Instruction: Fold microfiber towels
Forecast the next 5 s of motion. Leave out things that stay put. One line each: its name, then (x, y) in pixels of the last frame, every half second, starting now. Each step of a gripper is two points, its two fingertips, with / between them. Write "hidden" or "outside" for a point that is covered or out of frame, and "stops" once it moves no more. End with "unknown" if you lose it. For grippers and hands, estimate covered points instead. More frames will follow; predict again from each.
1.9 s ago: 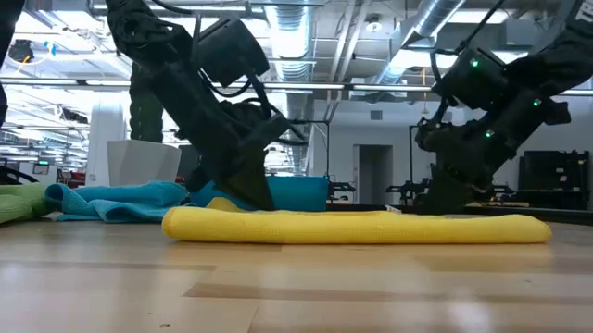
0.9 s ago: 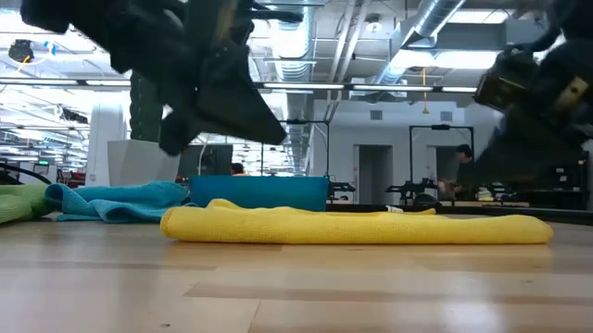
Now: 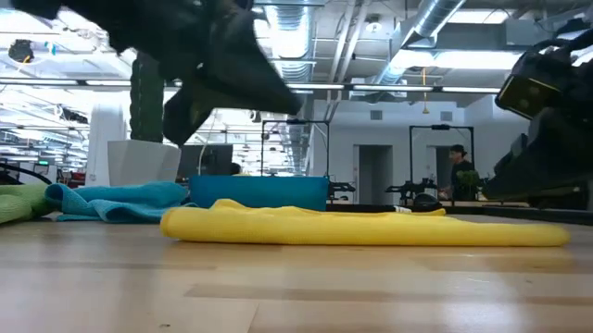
yellow microfiber towel: (354, 227) (356, 228) (356, 228) (357, 227) (364, 226) (366, 227) (373, 228) (382, 228) stops
robot's left gripper: (299, 113)/(299, 112) (253, 241)/(253, 241) (252, 249)/(252, 249) (250, 252)/(250, 252) (273, 170)/(273, 170) (253, 235)/(253, 235) (252, 236)/(252, 236) (244, 188)/(244, 188) (249, 200)/(249, 200) (252, 213)/(252, 213) (296, 100)/(296, 100)
robot's right gripper: (488, 194)/(487, 195) (521, 247)/(519, 248) (455, 140)/(454, 142) (452, 237)/(450, 237) (448, 170)/(446, 172) (516, 247)/(513, 247) (527, 243)/(524, 244) (482, 180)/(480, 180) (459, 213)/(459, 212) (461, 197)/(461, 197) outside

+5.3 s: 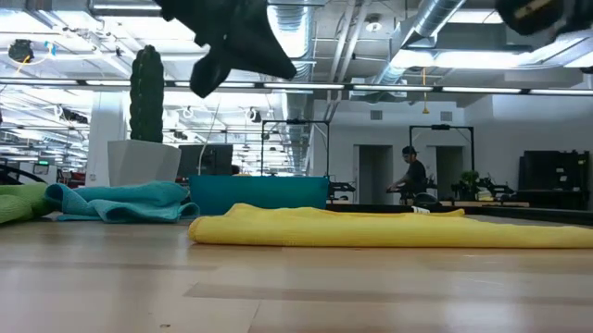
yellow microfiber towel: (382, 228) (382, 228) (382, 228) (388, 229) (388, 228) (363, 223) (351, 215) (346, 205) (342, 202) (327, 204) (324, 199)
robot's left gripper: (296, 75)/(296, 75) (273, 49)/(273, 49) (281, 101)/(281, 101) (286, 101)/(286, 101) (287, 99)/(287, 99) (321, 132)/(321, 132) (305, 193)/(305, 193) (318, 169)/(318, 169) (313, 166)/(313, 166) (343, 224)/(343, 224) (272, 150)/(272, 150)
robot's right gripper: outside/(583, 25) outside outside/(572, 224) outside/(575, 246) (591, 223)/(585, 221) (524, 176)/(518, 176) (422, 151)/(418, 151) (371, 133)/(369, 134) (360, 129)/(358, 130) (356, 126)/(353, 127) (359, 110)/(356, 111)

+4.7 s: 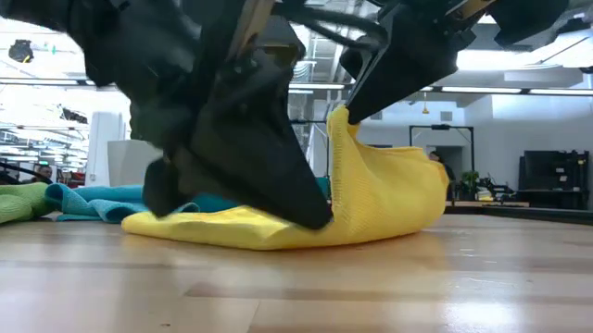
yellow microfiber towel: (321, 204) (326, 196) (287, 205) (283, 211) (278, 216) (273, 222) (273, 221) (273, 220) (275, 220) stops
robot's left gripper: (330, 224)/(330, 224) (223, 207)/(223, 207) (237, 245)/(237, 245) (237, 153)/(237, 153) (207, 185)/(207, 185) (208, 186)/(208, 186) (238, 140)/(238, 140) (240, 135)/(240, 135) (233, 143)/(233, 143) (239, 139)/(239, 139) (238, 139)/(238, 139)
robot's right gripper: (351, 119)/(349, 120) (349, 98)/(346, 100) (305, 112)/(303, 113) (282, 116)/(280, 117) (272, 152)/(271, 153) (272, 192)/(269, 193) (316, 137)/(307, 143) (326, 189)/(311, 188) (322, 213)/(313, 211) (334, 206)/(333, 206) (338, 204)/(334, 203)

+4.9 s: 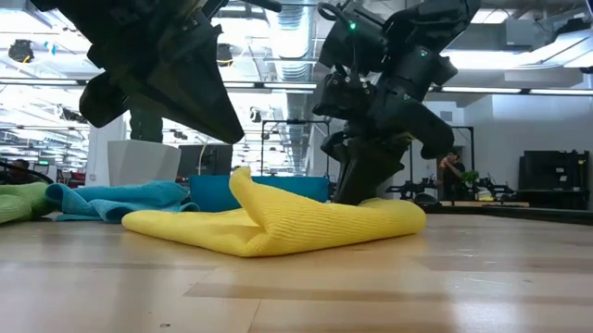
yellow microfiber towel: (279, 222) (279, 222) (278, 223) (278, 224) (277, 226) (277, 226) (275, 229) (270, 229) (269, 227) stops
robot's left gripper: (239, 139)/(239, 139) (226, 112)/(226, 112) (198, 92)/(198, 92) (195, 92)/(195, 92) (210, 78)/(210, 78) (287, 147)/(287, 147) (289, 229)/(289, 229) (271, 250)/(271, 250) (251, 126)/(251, 126) (237, 253)/(237, 253) (249, 182)/(249, 182)
robot's right gripper: (340, 210)/(338, 210) (323, 145)/(316, 149) (265, 157)/(261, 159) (236, 210)/(234, 212) (239, 208)/(238, 210) (325, 91)/(321, 97) (342, 156)/(339, 161) (334, 236)/(334, 239) (318, 141)/(317, 146) (329, 201)/(327, 206) (323, 215)/(320, 218)

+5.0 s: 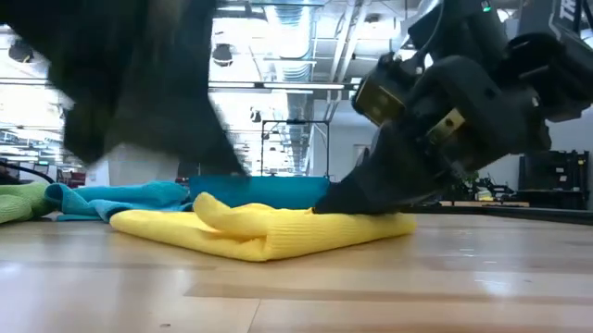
robot's left gripper: (249, 182)/(249, 182) (253, 191)/(253, 191) (218, 236)/(218, 236) (224, 231)/(224, 231) (220, 171)/(220, 171) (146, 143)/(146, 143) (128, 207)/(134, 201) (127, 208)/(133, 203) (128, 187)/(134, 182) (122, 192)/(128, 188) (97, 205)/(104, 201)
robot's right gripper: (323, 215)/(320, 218) (323, 224)/(320, 227) (299, 121)/(294, 131) (252, 240)/(249, 241) (256, 192)/(252, 197) (287, 99)/(284, 107) (207, 171)/(208, 175) (185, 233)/(188, 232) (189, 67)/(192, 74) (197, 190)/(198, 192) (173, 238)/(177, 239)

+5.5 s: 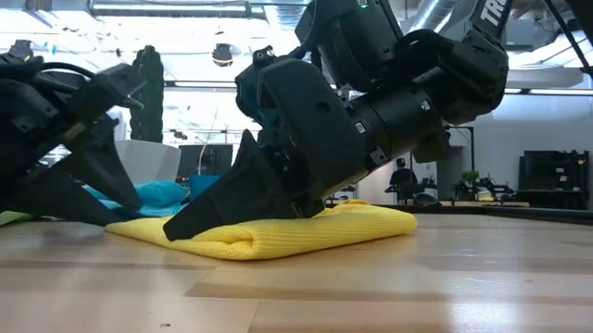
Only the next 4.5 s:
yellow microfiber towel: (265, 230) (271, 229) (271, 229) (295, 223) (318, 216) (338, 209) (353, 204) (365, 203) (412, 231) (416, 232)
robot's left gripper: (116, 228)/(137, 215) (123, 249)/(144, 238) (144, 231)/(147, 230) (186, 200)/(188, 198) (294, 115)/(296, 113) (298, 139)/(299, 137) (305, 138)/(307, 136) (332, 114)/(334, 111) (362, 74)/(382, 22) (304, 134)/(325, 103)
robot's right gripper: (176, 243)/(179, 244) (179, 220)/(183, 223) (258, 154)/(258, 158) (335, 200)/(334, 202) (332, 220)/(332, 221) (327, 224)/(327, 224) (328, 175)/(328, 176) (371, 198)/(370, 199) (373, 217)/(372, 218) (387, 214)/(386, 215)

